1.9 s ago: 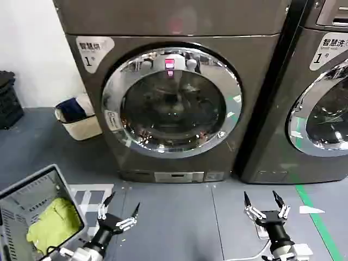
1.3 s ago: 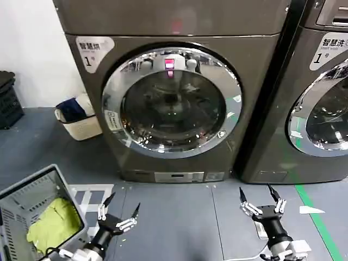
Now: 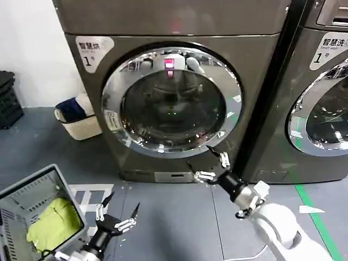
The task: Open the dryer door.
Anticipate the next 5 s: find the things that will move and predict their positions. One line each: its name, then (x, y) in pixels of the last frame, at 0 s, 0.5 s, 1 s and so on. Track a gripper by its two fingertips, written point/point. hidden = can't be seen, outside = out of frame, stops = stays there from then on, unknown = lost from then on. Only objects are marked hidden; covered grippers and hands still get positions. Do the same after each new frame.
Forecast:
right gripper: (186, 161)/(207, 145) (169, 148)/(190, 132) (152, 143)/(172, 126) (138, 142)/(159, 123) (129, 139)/(150, 123) (119, 139)/(140, 123) (110, 138)/(130, 122) (108, 136)/(127, 120) (106, 136)/(124, 120) (101, 138)/(120, 121) (98, 148)/(117, 128)

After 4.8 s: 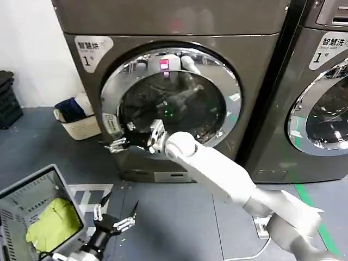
round chrome and glass dryer door: (171, 104) (170, 108) (169, 114) (170, 122) (174, 131) (179, 138) (188, 145) (211, 155) (234, 166) (258, 173) (283, 174)
left gripper: (112, 191)/(138, 201) (103, 192)/(131, 201) (93, 192)/(122, 199) (79, 185)/(108, 191) (73, 176)/(102, 182) (90, 164)/(117, 175) (126, 157)/(150, 176) (151, 153)/(172, 175) (176, 148)/(194, 173) (199, 143)/(215, 170) (219, 138)/(235, 166)
right gripper: (97, 142)/(116, 123) (98, 158)/(117, 136) (100, 174)/(119, 148) (108, 194)/(126, 162) (125, 218)/(136, 179) (148, 218)/(156, 181) (178, 185)/(194, 159) outside outside outside outside

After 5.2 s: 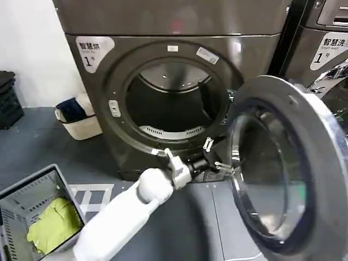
round chrome and glass dryer door: (293, 174) (300, 144) (305, 136) (307, 142) stops
left gripper: (227, 136)/(244, 165) (241, 131)/(259, 155) (247, 128)/(265, 150) (247, 126)/(265, 148) (200, 132)/(220, 151) (152, 137)/(175, 153) (107, 148)/(130, 157) (64, 165)/(85, 165) (59, 195)/(76, 189) (56, 204)/(72, 197) (54, 206)/(69, 199)

